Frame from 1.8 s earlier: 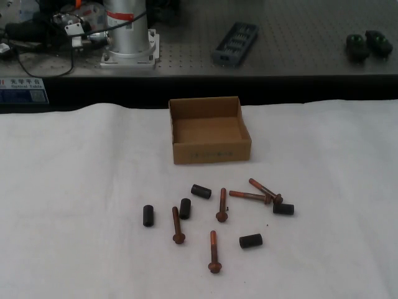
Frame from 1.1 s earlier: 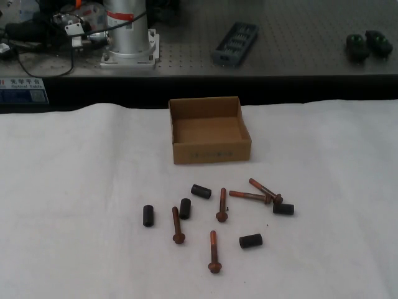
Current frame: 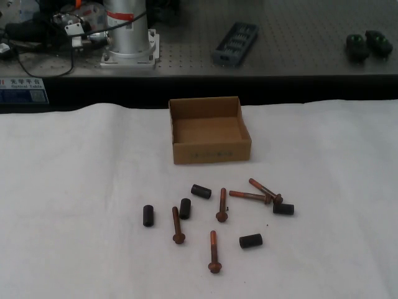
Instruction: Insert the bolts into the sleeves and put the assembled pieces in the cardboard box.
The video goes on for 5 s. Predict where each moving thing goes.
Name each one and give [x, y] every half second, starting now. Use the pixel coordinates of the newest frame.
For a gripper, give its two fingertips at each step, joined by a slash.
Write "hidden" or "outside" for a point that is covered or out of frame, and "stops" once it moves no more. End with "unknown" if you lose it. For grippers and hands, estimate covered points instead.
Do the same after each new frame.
robot's left gripper: outside outside outside outside outside outside/[16, 297] outside/[6, 270] outside/[6, 269] outside/[3, 267] outside outside
robot's right gripper: outside outside outside outside outside outside [390, 213]/outside [325, 180]/[335, 179] [280, 221]/[286, 205] [293, 214]/[294, 196] [292, 214]/[291, 196]

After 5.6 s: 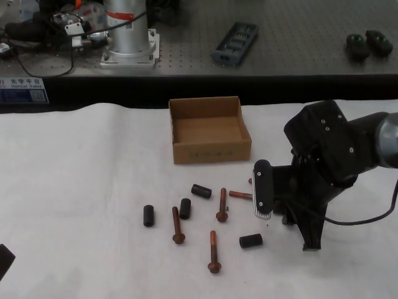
black cylindrical sleeve: [284, 209] [284, 210] [291, 204] [301, 196] [319, 172] [340, 173] [355, 199] [360, 216] [361, 219] [360, 217] [359, 215]
robot's left gripper: outside outside outside outside [4, 230]/[22, 225] [121, 208]/[141, 207] [152, 223]/[171, 221] [172, 225]/[190, 219] [177, 223]/[194, 217] [179, 225]/[195, 220] [183, 225]/[189, 223]
robot's right gripper: [288, 223]/[286, 206] [288, 221]/[286, 204] [289, 219]/[288, 210] [302, 208]/[302, 201] [320, 176]/[323, 169] [349, 186]/[353, 178] [362, 197]/[366, 190] [369, 231]/[373, 223] [370, 231]/[373, 223] [368, 229]/[372, 221] [367, 227]/[370, 219]

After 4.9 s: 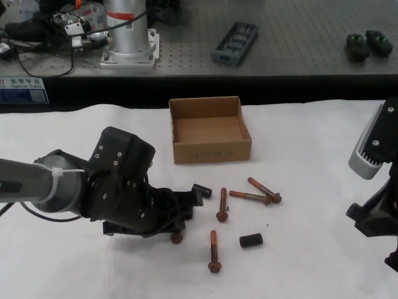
black cylindrical sleeve: [359, 216] [360, 214] [361, 212] [357, 205] [353, 198] [355, 202] [360, 212] [364, 219] [365, 222] [367, 225] [368, 226]
rusty bolt: [177, 226] [172, 233] [167, 240] [164, 247] [161, 253] [159, 259] [159, 265] [159, 268] stops
robot's left gripper: [183, 225]/[189, 223] [183, 227]/[187, 226] [168, 240]/[172, 242] [172, 246]/[170, 252] [175, 250]/[170, 253] [191, 242]/[167, 256] [184, 232]/[169, 260] [169, 240]/[196, 246] [175, 256]/[193, 243] [152, 272]/[171, 260] [140, 261]/[157, 246]
robot's right gripper: [368, 228]/[371, 220] [368, 224]/[372, 216] [368, 224]/[372, 216] [361, 209]/[364, 202] [359, 205]/[362, 197] [359, 205]/[362, 197] [366, 219]/[368, 210] [373, 232]/[376, 224] [376, 237]/[379, 229] stops

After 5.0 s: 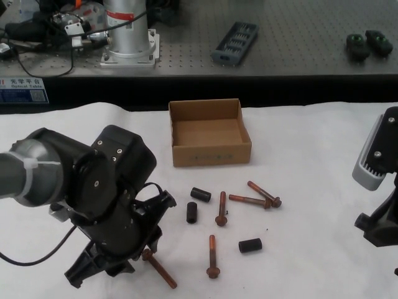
black cylindrical sleeve: [368, 226] [368, 226] [368, 226] [368, 226] [345, 216] [277, 189] [210, 161] [176, 142] [174, 136] [173, 135] [172, 131]
rusty bolt: [159, 268] [159, 268] [160, 268] [163, 266] [165, 244] [160, 179] [154, 115] [153, 86] [155, 88] [158, 89] [161, 93]
robot's left gripper: [140, 261]/[157, 246] [149, 259]/[166, 244] [150, 269]/[167, 253] [163, 267]/[174, 254] [170, 262]/[174, 258] [145, 187]/[150, 184] [142, 64]/[146, 62] [151, 68]/[155, 66] [153, 69]/[157, 67] [157, 71]/[161, 68] [158, 71]/[161, 69]
robot's right gripper: [376, 237]/[379, 229] [377, 238]/[380, 230] [377, 238]/[380, 230] [376, 237]/[379, 229] [376, 237]/[379, 229] [324, 216]/[328, 210] [186, 171]/[191, 168] [171, 146]/[177, 143] [170, 142]/[176, 139] [169, 140]/[175, 138] [169, 135]/[175, 133]

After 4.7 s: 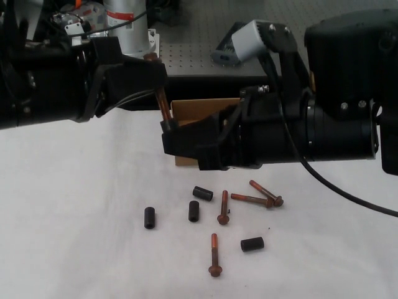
black cylindrical sleeve: [173, 134] [171, 129] [170, 125] [173, 126] [180, 131] [185, 131] [203, 106] [233, 66] [210, 111] [213, 131] [211, 135]
rusty bolt: [160, 90] [162, 96] [165, 103] [169, 112] [180, 130] [188, 138] [206, 112] [234, 71] [211, 116] [213, 133] [211, 136]
robot's left gripper: [158, 71]/[161, 69] [160, 73]/[163, 71] [163, 85]/[166, 84] [167, 96]/[172, 95] [167, 103]/[180, 100] [158, 95]/[176, 94] [105, 82]/[121, 82] outside outside stops
robot's right gripper: [169, 139]/[175, 137] [171, 131]/[177, 129] [170, 126]/[176, 124] [169, 130]/[175, 128] [178, 137]/[183, 134] [179, 138]/[184, 134] [222, 98]/[227, 97] [228, 69]/[233, 69] [208, 109]/[212, 109] [206, 120]/[217, 121] [212, 117]/[226, 119]

